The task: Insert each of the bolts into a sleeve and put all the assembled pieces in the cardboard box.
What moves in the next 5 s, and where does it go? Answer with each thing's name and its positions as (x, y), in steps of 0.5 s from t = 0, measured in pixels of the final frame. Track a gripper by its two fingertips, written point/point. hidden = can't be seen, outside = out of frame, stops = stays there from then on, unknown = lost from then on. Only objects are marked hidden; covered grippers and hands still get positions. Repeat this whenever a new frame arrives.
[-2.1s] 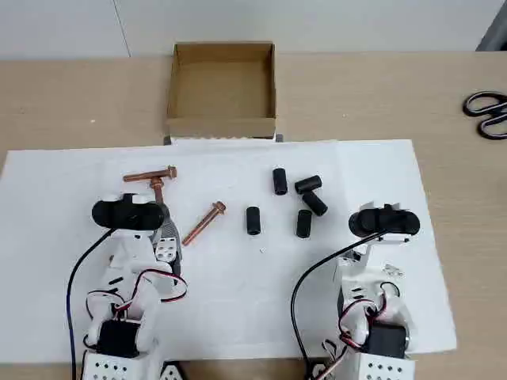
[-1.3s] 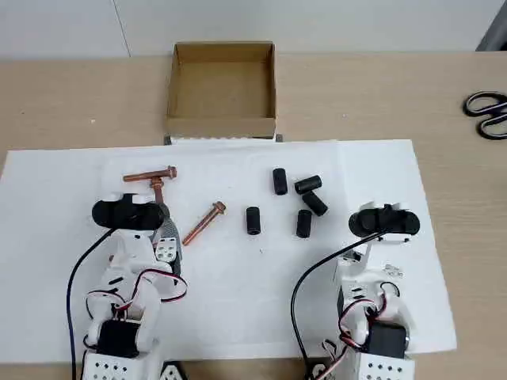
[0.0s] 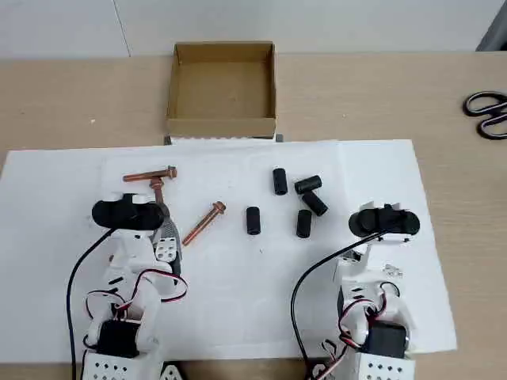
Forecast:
left gripper: (156, 203)/(162, 203) (159, 203)/(165, 204) (156, 197)/(164, 198) (149, 188)/(158, 189) (152, 192)/(161, 193) (139, 204)/(147, 204) (139, 204)/(147, 204) (139, 206)/(148, 206) stops
right gripper: (372, 225)/(364, 225) (370, 218)/(362, 219) (400, 203)/(392, 202) (393, 193)/(384, 192) (330, 207)/(321, 210) (311, 216)/(298, 222) (284, 214)/(260, 222) (274, 217)/(252, 227) (267, 213)/(241, 221) (262, 212)/(236, 218) (262, 214)/(241, 220)

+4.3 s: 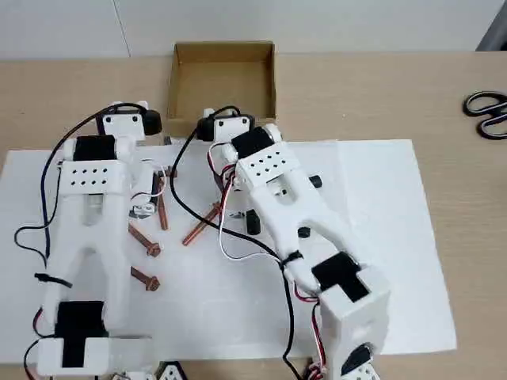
black sleeve: (253, 221) (253, 221) (254, 221) (261, 219) (333, 195) (370, 230) (377, 240) (377, 241) (377, 241) (377, 241) (383, 230)
copper bolt: (204, 223) (204, 223) (204, 223) (204, 223) (204, 223) (204, 223) (204, 223) (204, 223) (204, 223) (207, 225) (209, 187)
left gripper: (140, 211)/(150, 211) (140, 209)/(149, 209) (140, 207)/(149, 207) (139, 206)/(149, 206) (157, 188)/(166, 190) (188, 208)/(203, 214) (197, 213)/(213, 220) (200, 214)/(219, 224) (203, 215)/(224, 227) (206, 216)/(221, 226) (208, 176)/(220, 183)
right gripper: (262, 211)/(234, 218) (262, 214)/(239, 220) (262, 216)/(244, 221) (268, 215)/(253, 220) (341, 192)/(325, 195) (378, 229)/(362, 227) (386, 239)/(369, 237) (386, 241)/(368, 238) (386, 241)/(368, 238) (386, 241)/(368, 238) (392, 231)/(375, 228)

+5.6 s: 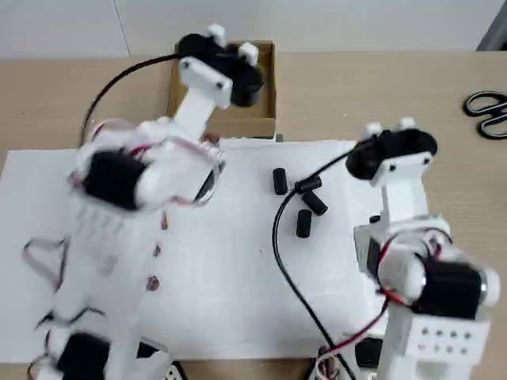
black sleeve: (379, 227) (376, 238) hidden (271, 233) (251, 237) (250, 238) (245, 241) hidden hidden hidden hidden
copper bolt: (200, 161) (176, 190) (162, 194) (173, 193) (217, 206) (224, 213) (228, 218) (233, 225) (238, 236) (243, 251) (247, 254)
left gripper: (199, 146)/(212, 150) (173, 175)/(189, 178) (151, 183)/(170, 181) (153, 185)/(172, 178) (196, 195)/(215, 188) (203, 199)/(223, 194) (208, 202)/(227, 198) (215, 205)/(233, 203) (219, 216)/(237, 217) (222, 232)/(240, 236) (219, 234)/(242, 240)
right gripper: (388, 226)/(370, 227) (384, 228)/(366, 230) (342, 223)/(326, 230) (287, 226)/(272, 236) (257, 230)/(239, 241) (254, 231)/(238, 241) (250, 234)/(234, 245) (252, 240)/(237, 251) (251, 242)/(236, 253) (252, 246)/(237, 257) (255, 248)/(239, 259)

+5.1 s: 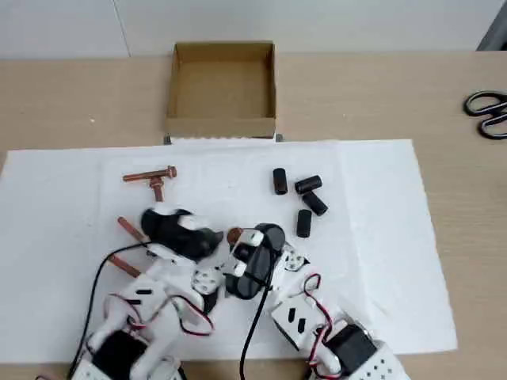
copper bolt: (248, 255) (262, 247) (277, 239) (288, 220) (284, 161) (280, 103) (270, 68) (259, 71) (259, 74) hidden hidden
left gripper: (218, 234)/(242, 241) (186, 224)/(207, 229) (154, 213)/(171, 217) (128, 207)/(142, 209) (128, 214)/(140, 216) (127, 222)/(138, 223) (127, 226)/(137, 227) stops
right gripper: (255, 249)/(240, 260) (270, 241)/(254, 252) (285, 234)/(269, 244) (296, 216)/(280, 226) (292, 159)/(275, 166) (288, 101)/(271, 107) (279, 68)/(262, 73) (268, 71)/(250, 76) (271, 72)/(249, 76) (276, 78)/(250, 83) (279, 97)/(253, 103)

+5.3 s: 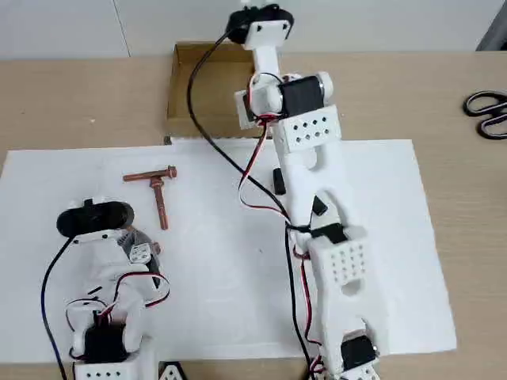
black sleeve: (280, 181) (280, 181) (280, 181) (280, 181) (280, 181) (278, 182) (279, 182) (304, 184) (329, 185) (355, 218) (356, 238)
left gripper: (126, 229)/(136, 230) (126, 229)/(136, 230) (126, 226)/(136, 227) (125, 224)/(135, 224) (125, 224)/(135, 224) (125, 224)/(135, 224) (125, 224)/(135, 224) (117, 211)/(126, 210) (109, 198)/(117, 196) (98, 182)/(106, 180) (133, 168)/(143, 164)
right gripper: (280, 109)/(255, 116) (286, 146)/(262, 154) (289, 174)/(265, 181) (288, 180)/(263, 187) (288, 180)/(265, 187) (286, 180)/(267, 186) (287, 180)/(271, 184) (312, 183)/(296, 185) (338, 185)/(321, 186) (364, 220)/(347, 218) (364, 240)/(348, 237)

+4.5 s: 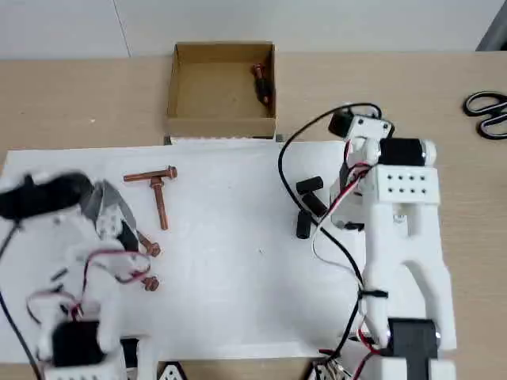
black sleeve: (355, 218) (356, 238) stops
left gripper: (98, 182)/(106, 180) (133, 168)/(143, 164) (151, 190)/(162, 188) (141, 186)/(154, 183) (145, 189)/(162, 185) (148, 196)/(165, 191) (151, 208)/(167, 203) (152, 206)/(168, 202) (153, 195)/(168, 193) (152, 190)/(168, 189) (143, 188)/(161, 184)
right gripper: (364, 220)/(347, 218) (364, 240)/(348, 237) stops

